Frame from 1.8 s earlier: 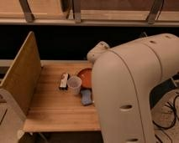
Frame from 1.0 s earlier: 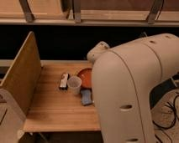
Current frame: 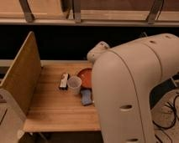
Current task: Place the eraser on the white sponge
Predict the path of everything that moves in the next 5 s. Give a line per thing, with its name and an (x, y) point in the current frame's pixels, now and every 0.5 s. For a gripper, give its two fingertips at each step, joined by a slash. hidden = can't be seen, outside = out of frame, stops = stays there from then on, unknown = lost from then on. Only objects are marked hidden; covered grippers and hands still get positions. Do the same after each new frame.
robot's right gripper: (97, 77)/(91, 62) (96, 74)/(89, 60) (83, 68)/(73, 54) (81, 66)/(71, 52) (81, 66)/(72, 51) (83, 61)/(79, 45) (86, 55)/(87, 38) (84, 58)/(87, 41) (63, 65)/(70, 49) (54, 66)/(61, 50) (57, 77)/(66, 63)

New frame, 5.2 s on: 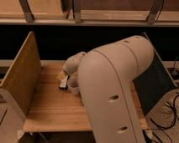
black and white eraser: (64, 82) (64, 82) (64, 82) (64, 82) (64, 82) (64, 82) (64, 82) (65, 82) (66, 81) (67, 79) hidden
robot's right gripper: (58, 79)/(68, 66) (61, 80)/(71, 68) (60, 78)/(72, 68) (60, 77)/(73, 70) (55, 80)/(68, 73) (57, 82)/(70, 75) (57, 82)/(70, 77) (61, 81)/(67, 79) (64, 79)/(65, 79) (64, 71)/(65, 71) (65, 62)/(66, 62)

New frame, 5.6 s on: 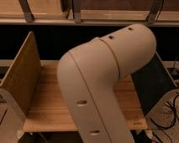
black and white eraser: hidden hidden hidden (88, 89) (91, 92) (88, 96) (85, 96) hidden hidden hidden hidden
robot's right gripper: (84, 55)/(84, 55) (84, 71)/(85, 70) (81, 80)/(82, 80) (85, 81)/(86, 81) (90, 83)/(91, 83) (87, 88)/(88, 88) (83, 89)/(84, 89) (79, 92)/(86, 89) (76, 95)/(91, 88) (76, 95)/(91, 87) (76, 89)/(91, 81)

